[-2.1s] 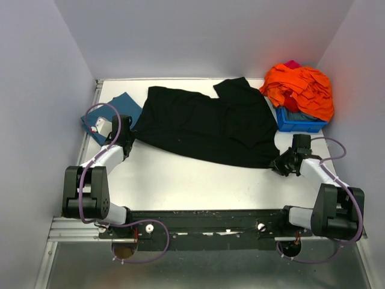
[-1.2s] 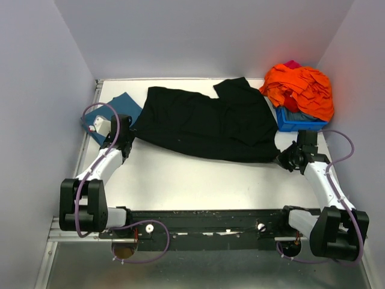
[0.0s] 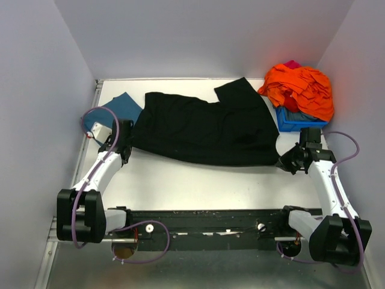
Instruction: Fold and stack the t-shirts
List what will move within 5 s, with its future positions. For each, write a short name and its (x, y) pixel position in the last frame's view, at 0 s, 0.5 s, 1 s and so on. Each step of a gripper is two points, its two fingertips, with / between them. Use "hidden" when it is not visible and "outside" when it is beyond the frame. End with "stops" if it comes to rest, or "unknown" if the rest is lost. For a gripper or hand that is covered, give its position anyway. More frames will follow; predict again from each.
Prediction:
black t-shirt: (211, 128) (210, 113) (208, 106) (213, 97) (219, 87) (210, 125) (209, 136) (208, 142) stops
robot's left gripper: (126, 142)/(126, 142) (109, 100)/(109, 100) (89, 55)/(89, 55) (106, 38)/(106, 38) (125, 97)/(125, 97) (128, 146)/(128, 146) (122, 166)/(122, 166) (114, 165)/(122, 151) (138, 140)/(148, 132) (184, 138)/(193, 136) (213, 140)/(222, 139)
robot's right gripper: (278, 165)/(278, 165) (299, 108)/(299, 108) (317, 68)/(317, 68) (306, 46)/(306, 46) (286, 104)/(286, 104) (274, 162)/(274, 162) (278, 179)/(278, 179) (281, 163)/(286, 170) (261, 146)/(266, 150) (261, 138)/(266, 141) (258, 136)/(261, 137)

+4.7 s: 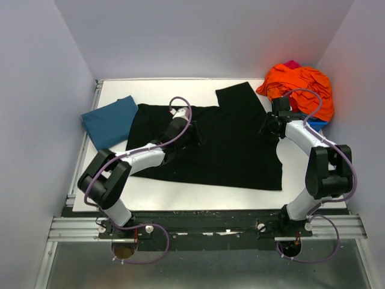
robot's left gripper: (197, 139)/(205, 138) (216, 141)/(224, 140) (217, 147)/(224, 146) (218, 147)/(224, 146) (223, 146)/(223, 146) stops

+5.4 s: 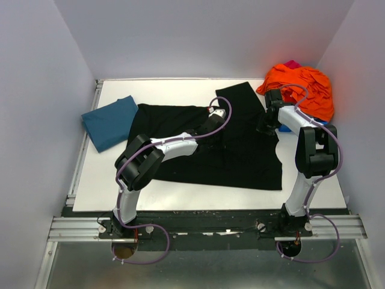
robot's left gripper: (224, 144)/(224, 144) (225, 140)/(225, 140) (224, 135)/(224, 135) (227, 126)/(227, 126) (220, 130)/(229, 130) (214, 137)/(224, 137) (224, 168)/(231, 169) (220, 175)/(226, 177) (219, 176)/(226, 178) (217, 177)/(224, 180) (200, 153)/(210, 155)
robot's right gripper: (259, 136)/(259, 136) (260, 132)/(260, 132) (261, 125)/(261, 125) (262, 123)/(262, 123) (258, 121)/(266, 124) (270, 150)/(274, 152) (270, 164)/(270, 164) (278, 164)/(278, 164) (275, 175)/(275, 175) (283, 176)/(283, 176) (260, 159)/(260, 159)

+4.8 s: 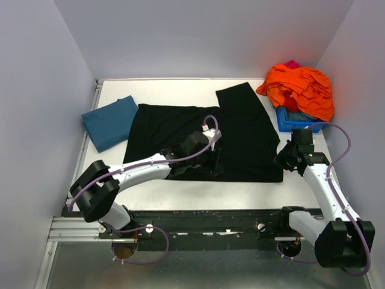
robot's left gripper: (214, 165)/(223, 169) (160, 145)/(168, 143) (133, 143)/(138, 140) (131, 150)/(135, 147) (134, 149)/(138, 146) (134, 148)/(138, 145) (131, 147)/(131, 147) (127, 143)/(127, 143) (124, 144)/(125, 142) (127, 122)/(134, 116) (137, 105)/(144, 100)
robot's right gripper: (275, 162)/(275, 162) (239, 157)/(239, 157) (241, 164)/(241, 164) (241, 161)/(241, 161) (241, 161)/(241, 161) (241, 161)/(241, 161) (240, 162)/(240, 162) (241, 163)/(241, 163) (243, 163)/(243, 163) stops

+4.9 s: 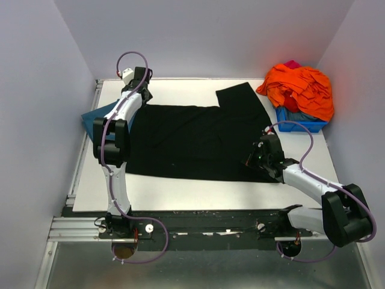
robot's left gripper: (137, 104)/(143, 99) (137, 109)/(143, 104) (140, 106)/(140, 106) (141, 104)/(141, 104) (141, 102)/(141, 102) stops
robot's right gripper: (243, 160)/(243, 160) (242, 160)/(242, 160) (240, 130)/(240, 130) (251, 89)/(252, 90) (253, 87)/(262, 93) (254, 87)/(262, 94) (253, 92)/(263, 99) (251, 103)/(261, 108) (250, 109)/(254, 111) (252, 110)/(252, 110) (256, 102)/(256, 102)

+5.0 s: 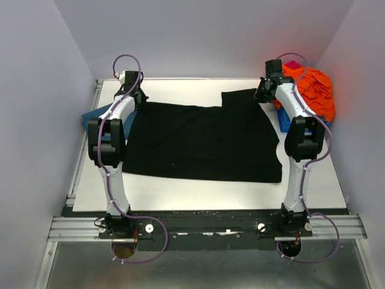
black t-shirt: (205, 140) (203, 141) (202, 146) (202, 150) stops
robot's left gripper: (141, 101)/(141, 101) (136, 99)/(136, 99) (136, 108)/(136, 108) (133, 109)/(133, 109) (131, 131)/(137, 127) (125, 119)/(132, 113) (119, 120)/(119, 120) (116, 124)/(116, 124) (115, 115)/(115, 115) (129, 110)/(134, 105) (131, 127)/(136, 122)
robot's right gripper: (257, 102)/(257, 102) (259, 108)/(259, 108) (260, 117)/(260, 117) (261, 128)/(261, 128) (255, 144)/(264, 150) (262, 126)/(265, 128) (258, 143)/(258, 143) (262, 143)/(262, 143) (267, 139)/(267, 139) (265, 137)/(265, 137) (257, 137)/(257, 137)

